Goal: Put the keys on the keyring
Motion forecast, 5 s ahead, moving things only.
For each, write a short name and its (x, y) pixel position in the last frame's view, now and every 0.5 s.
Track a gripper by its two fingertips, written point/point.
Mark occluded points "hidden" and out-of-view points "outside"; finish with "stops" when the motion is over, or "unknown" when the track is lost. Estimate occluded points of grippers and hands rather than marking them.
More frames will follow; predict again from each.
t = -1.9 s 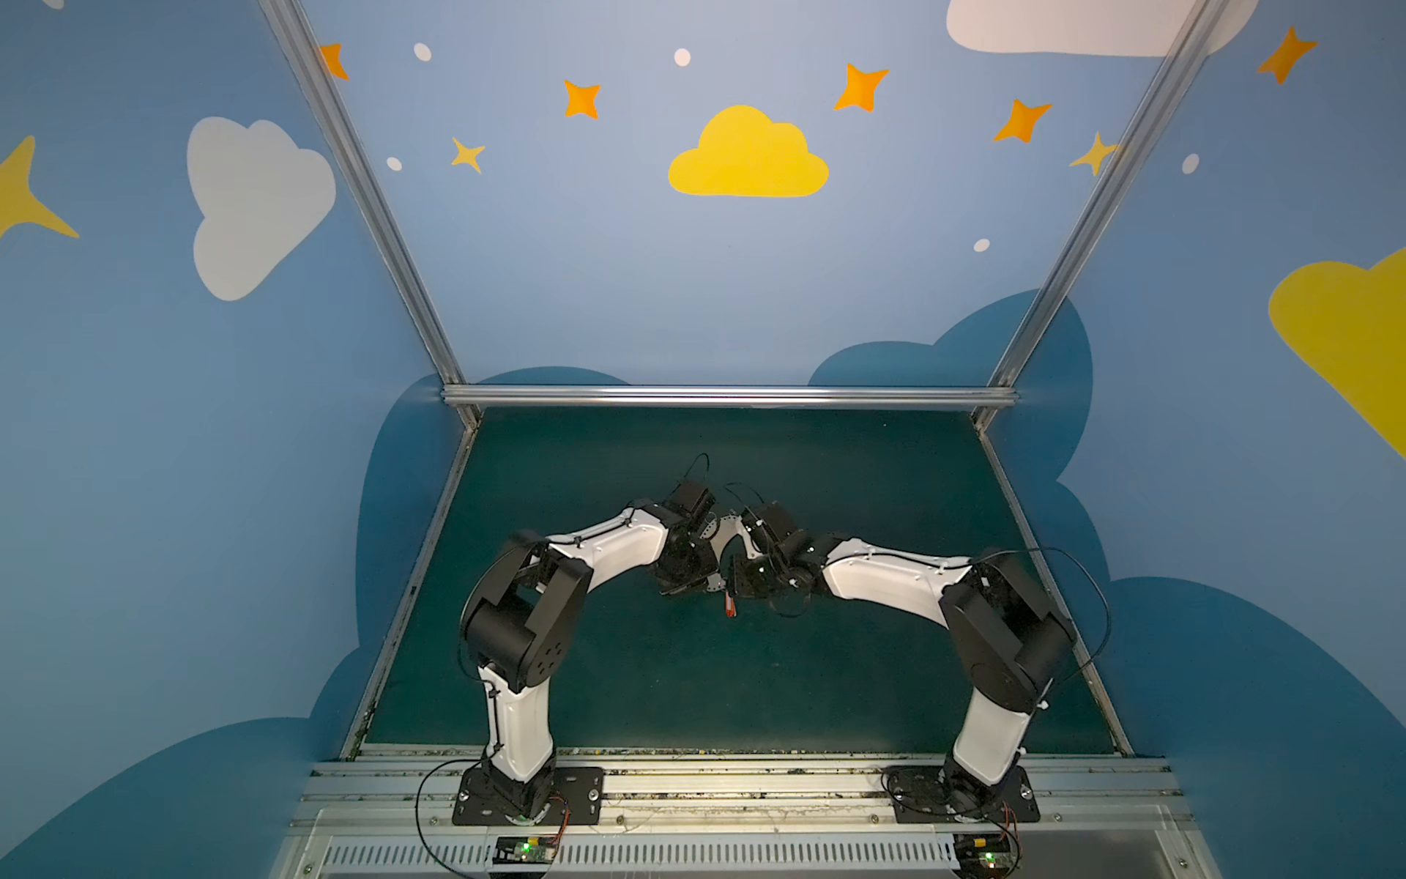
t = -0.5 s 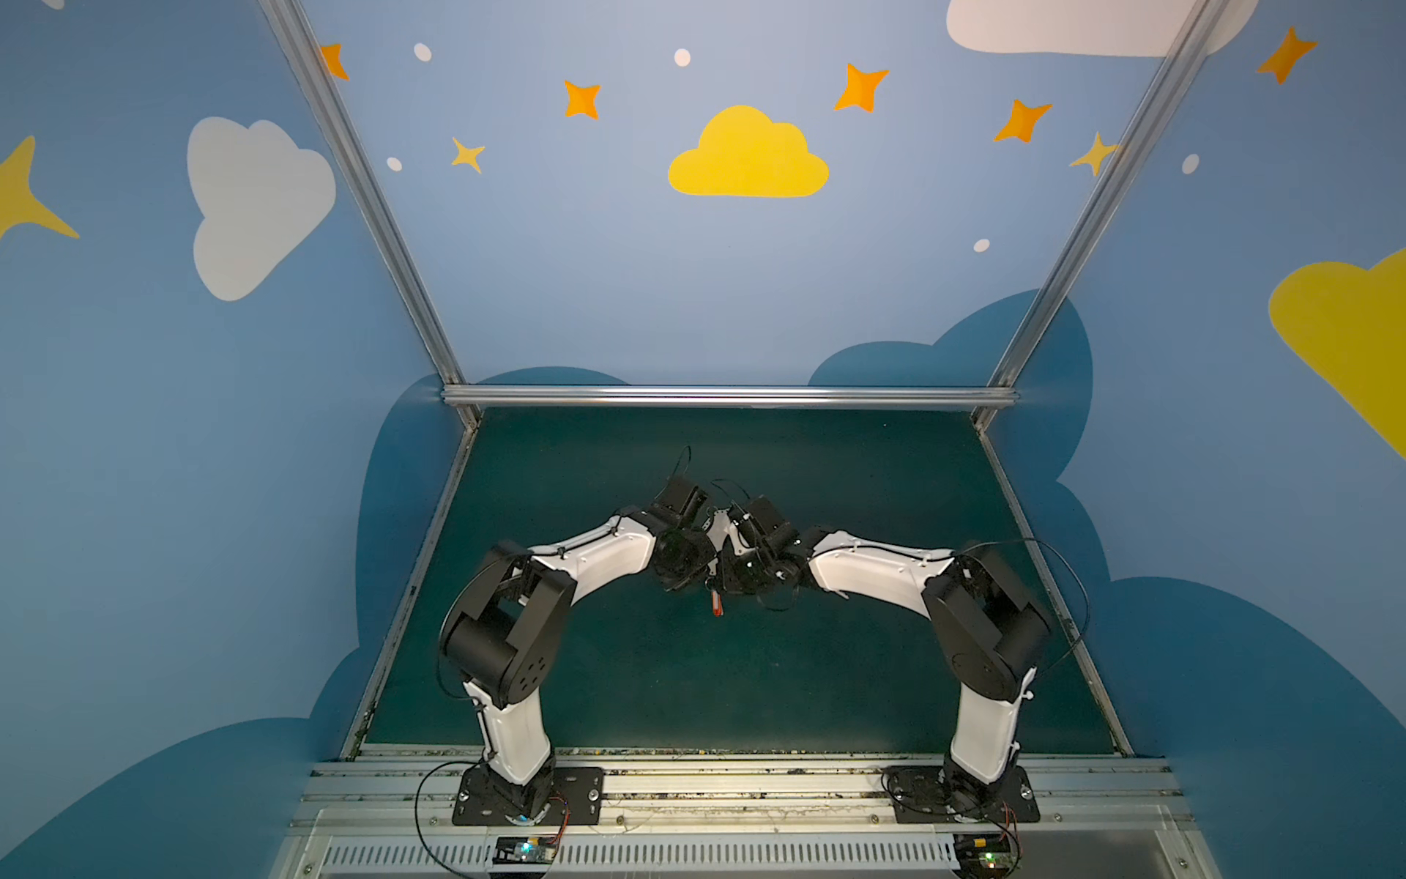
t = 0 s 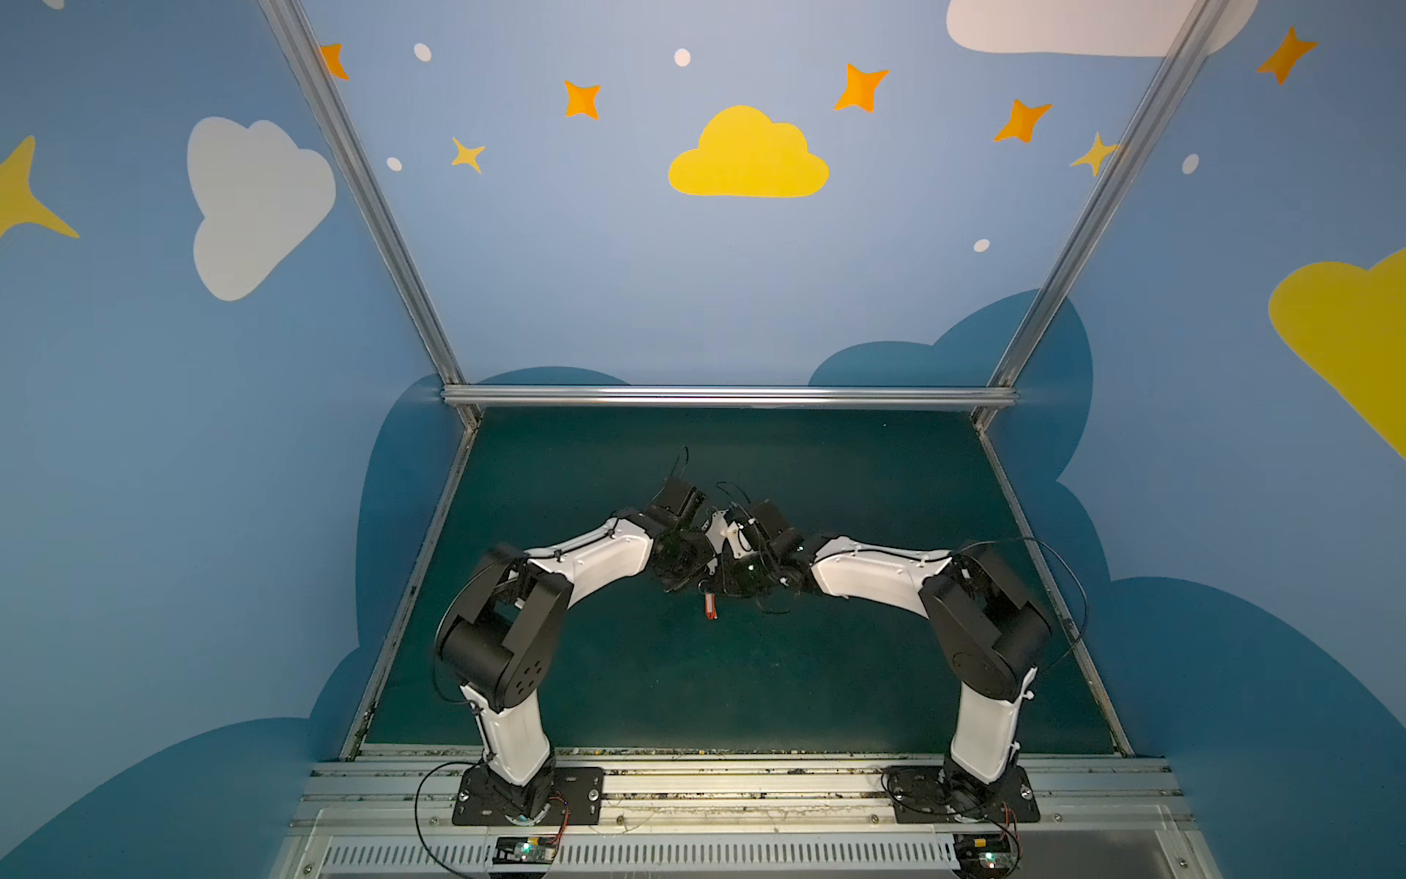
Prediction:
key with red tag: (710, 602) (712, 615) (745, 604) (745, 604) (745, 604) (737, 602) (732, 597) stops
right gripper: (714, 582)/(716, 589) (714, 596)/(716, 602) (747, 585)/(749, 591) (747, 585)/(749, 591) (747, 585)/(749, 591) (740, 582)/(743, 588) (734, 577)/(736, 584) stops

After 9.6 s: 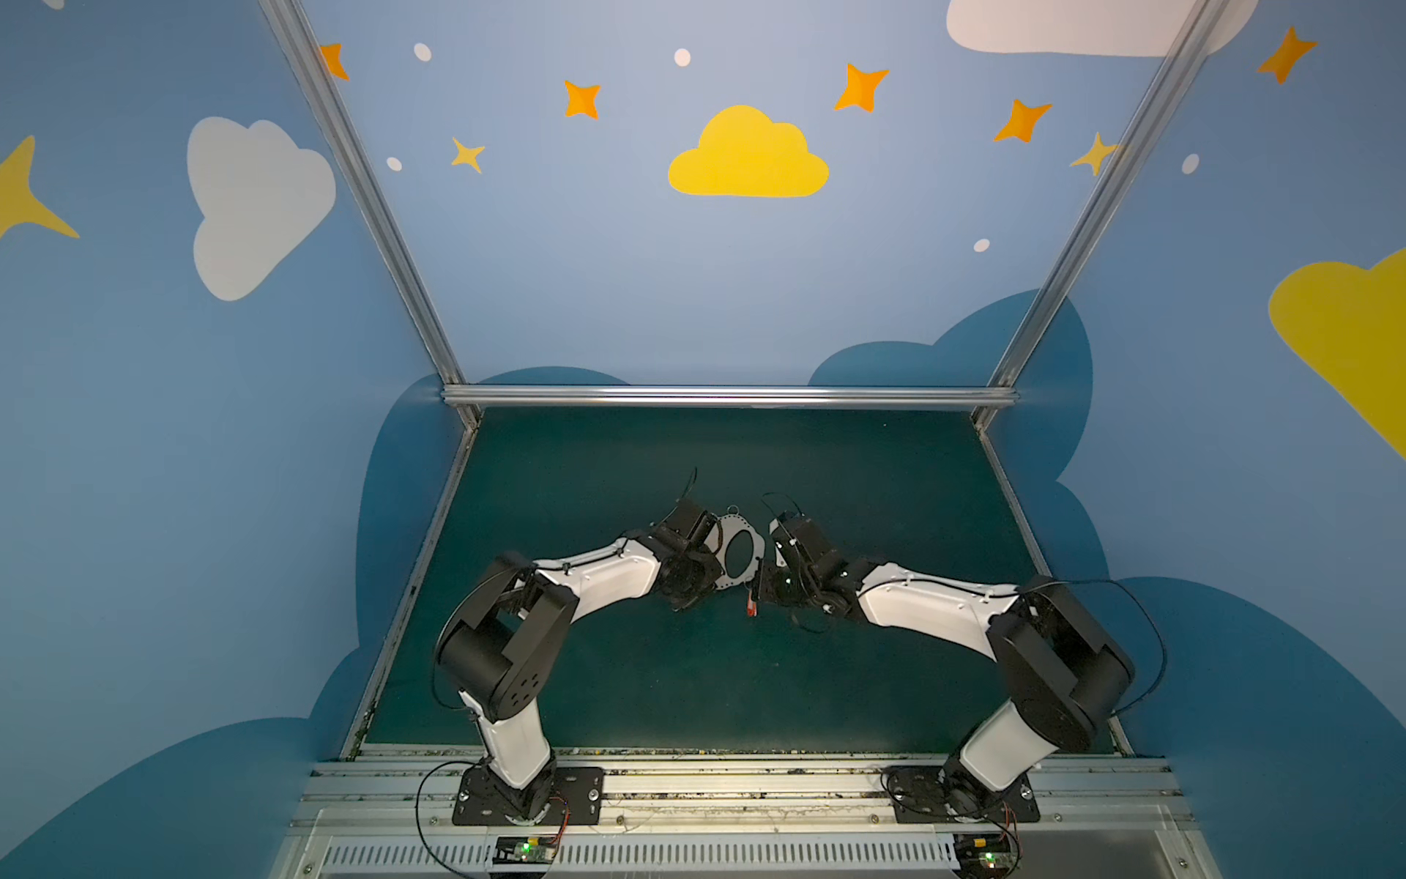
key with red tag: (751, 600) (750, 601) (749, 602) (745, 602) (735, 604) (727, 608) stops
right gripper: (756, 585)/(758, 591) (755, 585)/(757, 591) (754, 585)/(756, 591) (748, 585)/(750, 591) (736, 587)/(738, 593) (726, 591)/(729, 597) stops

